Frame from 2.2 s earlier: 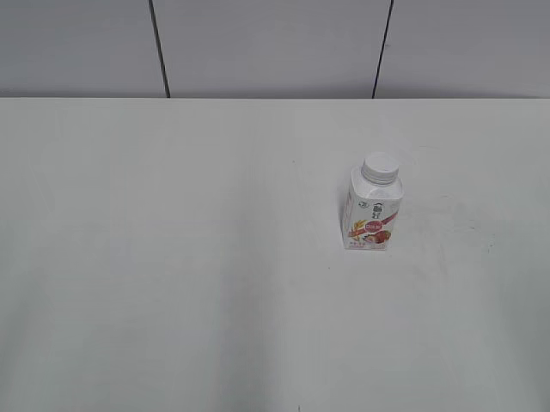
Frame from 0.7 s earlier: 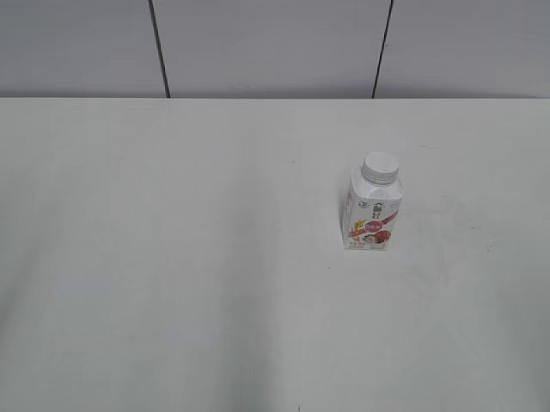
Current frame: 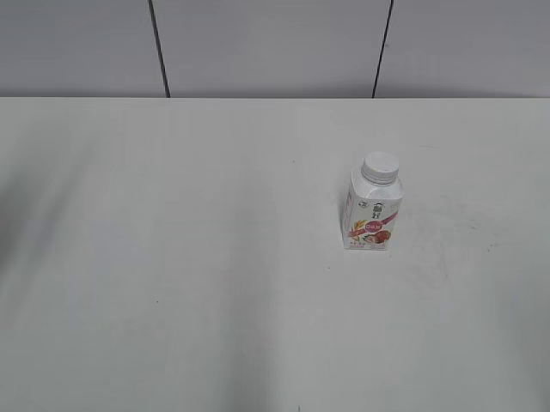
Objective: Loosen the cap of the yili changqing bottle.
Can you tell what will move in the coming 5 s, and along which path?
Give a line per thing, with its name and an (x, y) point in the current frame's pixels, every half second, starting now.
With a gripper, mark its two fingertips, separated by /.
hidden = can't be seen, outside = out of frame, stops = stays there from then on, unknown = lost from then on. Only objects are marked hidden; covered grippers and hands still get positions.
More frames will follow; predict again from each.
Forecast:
white yogurt bottle: (372, 207) (372, 207) (372, 207) (372, 207) (372, 207) (374, 207) (377, 207) (379, 208) (380, 209) (383, 213) (387, 220)
white bottle cap: (381, 166) (381, 166) (381, 166) (381, 166) (381, 166) (382, 166) (386, 166) (388, 166) (389, 167) (393, 171) (398, 178)
robot's left gripper: outside (45, 65)/(85, 74) (163, 131)/(176, 158) (231, 160)/(236, 194) (300, 181)/(304, 216) (341, 194)/(347, 229) (363, 195)/(370, 229) (363, 189)/(371, 223) (371, 196)/(377, 230) (382, 205)/(387, 236) (387, 213)/(390, 236)

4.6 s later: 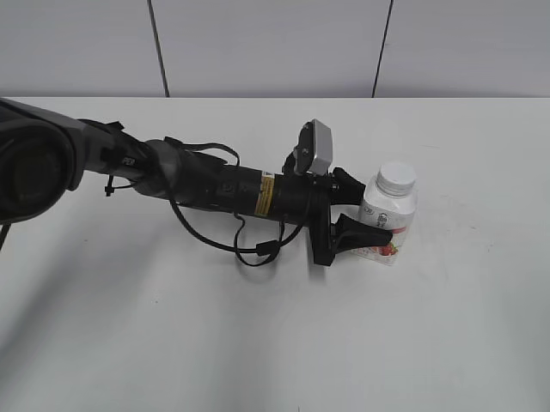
white yogurt bottle: (386, 219) (388, 221) (372, 199) (348, 180) (312, 172) (293, 178) (290, 176) (290, 173) stops
white bottle cap: (397, 177) (399, 178) (380, 156) (352, 137) (316, 130) (294, 137) (291, 136) (291, 133) stops
robot's left gripper: (385, 210)/(390, 237) (387, 212)/(391, 235) (365, 181)/(370, 201) (349, 171)/(354, 191) (313, 167)/(316, 186) (291, 175)/(295, 193) (291, 173)/(295, 192) (290, 168)/(294, 187) stops
robot's right gripper: outside outside outside outside outside outside outside outside (436, 79)/(484, 93) (322, 80)/(365, 95) (276, 98)/(317, 110)

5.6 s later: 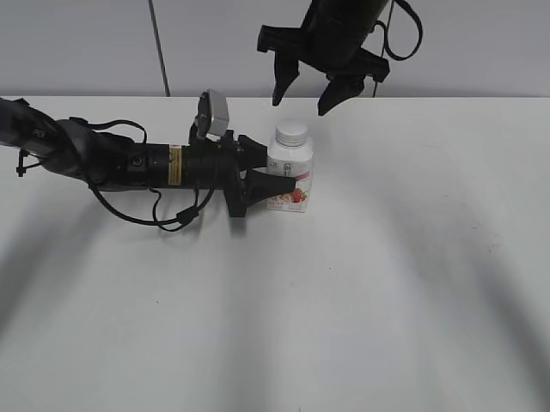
white bottle cap: (291, 130) (294, 130) (296, 130) (296, 130) (296, 130) (296, 129) (295, 122) (317, 116) (366, 111) (416, 105) (453, 132)
robot's right gripper: (277, 101)/(316, 110) (276, 102)/(315, 110) (280, 127)/(314, 132) (281, 131)/(311, 136) (282, 137)/(306, 132) (289, 143)/(299, 126) (290, 142)/(298, 123) (286, 121)/(293, 102) (316, 89)/(336, 76) (397, 93)/(423, 89) (446, 142)/(473, 141)

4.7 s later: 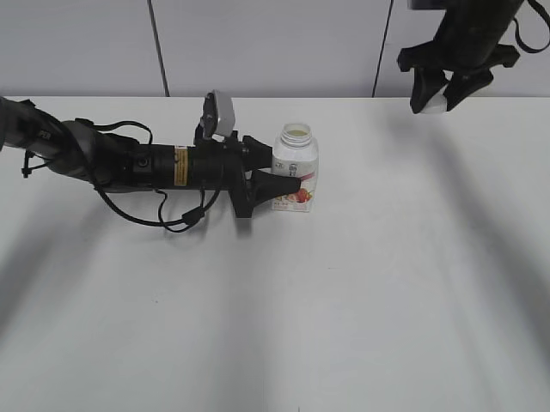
white bottle cap: (434, 103) (464, 148) (457, 172) (452, 183) stops
robot's left gripper: (294, 166)/(300, 185) (294, 165)/(300, 184) (294, 165)/(300, 183) (294, 165)/(300, 183) (294, 165)/(300, 183) (294, 159)/(302, 184) (297, 144)/(304, 171) (302, 108)/(307, 136) (259, 16)/(278, 37) outside (48, 37)/(90, 48)
robot's right gripper: (419, 110)/(446, 108) (450, 151)/(476, 151) (440, 181)/(466, 182) (437, 183)/(466, 185) (436, 164)/(467, 167) (442, 113)/(473, 117) (442, 112)/(473, 116) (443, 114)/(475, 118) (457, 80)/(491, 84) (463, 80)/(498, 85) (465, 86)/(499, 91)

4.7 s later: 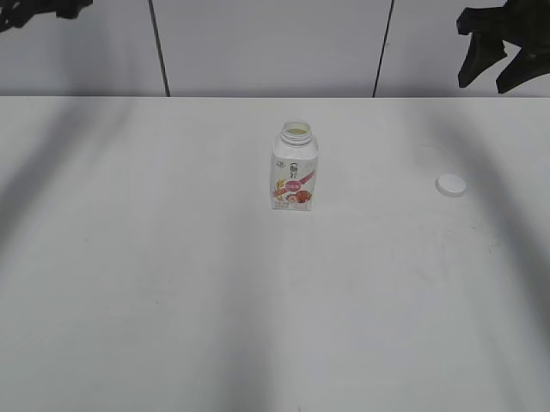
robot's left gripper: outside (63, 45)/(104, 51) (38, 24)/(81, 22) (28, 61)/(72, 58) (0, 71)/(49, 68) outside/(27, 54) outside/(18, 35) outside/(19, 34) outside/(19, 23) outside/(19, 23) outside/(11, 7)
robot's right gripper: (464, 83)/(498, 88) (467, 95)/(502, 100) (500, 69)/(538, 71) outside outside (536, 83)/outside outside stops

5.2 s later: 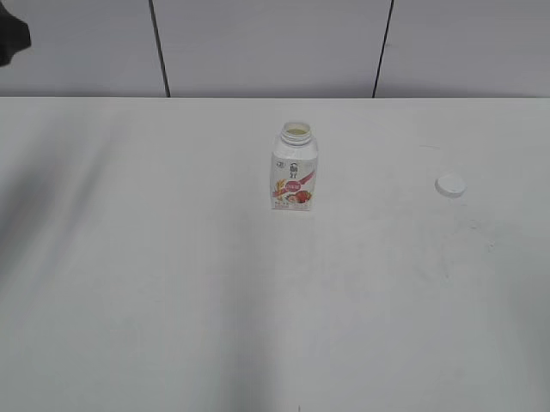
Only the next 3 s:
robot's left gripper: outside/(12, 29) outside/(8, 99) outside stops

